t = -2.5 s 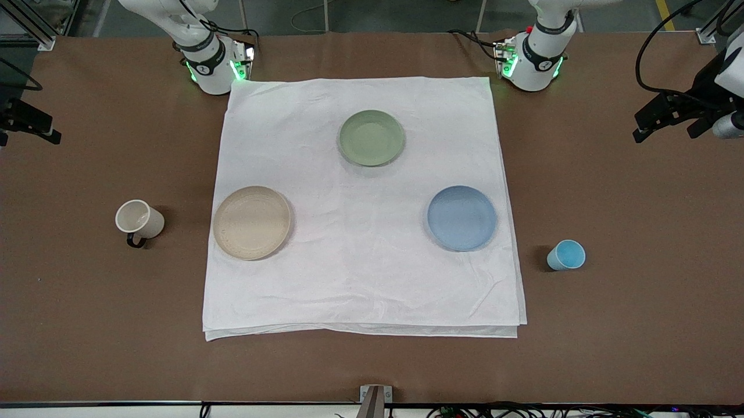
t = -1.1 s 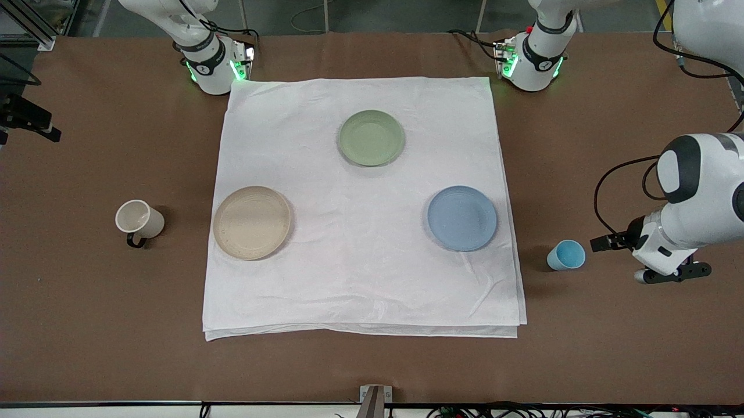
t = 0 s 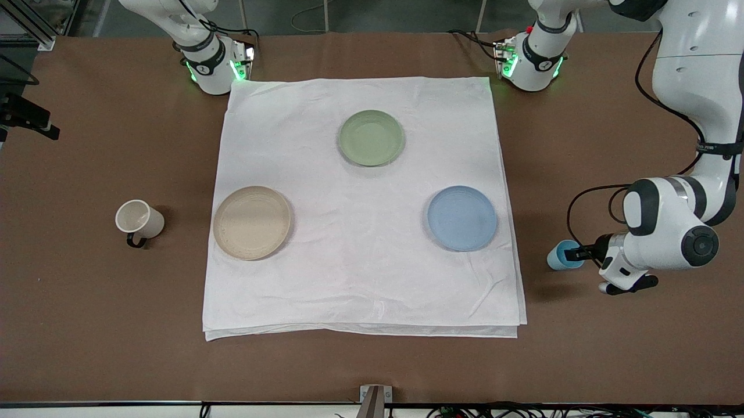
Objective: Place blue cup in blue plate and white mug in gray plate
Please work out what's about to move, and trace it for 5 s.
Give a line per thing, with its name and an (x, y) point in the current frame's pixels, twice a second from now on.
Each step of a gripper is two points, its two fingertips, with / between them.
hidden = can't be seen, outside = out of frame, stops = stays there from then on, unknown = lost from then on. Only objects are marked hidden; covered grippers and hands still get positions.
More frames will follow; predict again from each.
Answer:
blue cup: (566, 255) (545, 244) (524, 232) (481, 217) (464, 210) stops
white mug with black handle: (139, 221) (139, 221) (139, 221) (140, 221) (140, 221) (170, 220) (238, 209) (249, 207) stops
robot's left gripper: (567, 254)/(589, 250) (573, 253)/(575, 253) (546, 237)/(547, 237) (489, 216)/(490, 215) (469, 207)/(470, 207) (464, 213)/(480, 209) (531, 240)/(566, 227) (626, 199)/(674, 187) (651, 160)/(705, 155) (650, 145)/(700, 141) (641, 145)/(690, 139)
robot's right gripper: (8, 137)/(57, 135) (46, 222)/(85, 224) (86, 251)/(119, 254) (117, 236)/(143, 240) (132, 237)/(138, 237) (160, 238)/(166, 240) (229, 227)/(235, 229) (233, 223)/(248, 228) (162, 220)/(195, 226) (60, 209)/(101, 210) (38, 200)/(81, 202)

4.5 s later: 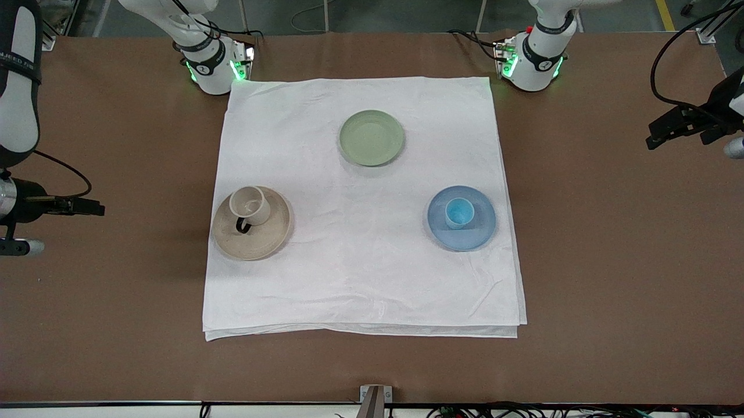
robot's left gripper: (650, 145)/(700, 141) (641, 145)/(690, 139) (634, 138)/(684, 133) (631, 142)/(680, 137) (628, 142)/(677, 138) (627, 142)/(676, 138) (626, 143)/(674, 139) (624, 147)/(672, 142) (625, 145)/(674, 140) (633, 140)/(682, 135) (632, 139)/(682, 133)
robot's right gripper: (61, 209)/(102, 210) (38, 201)/(81, 202) (21, 176)/(67, 176) (25, 144)/(71, 143) (20, 135)/(67, 133) stops

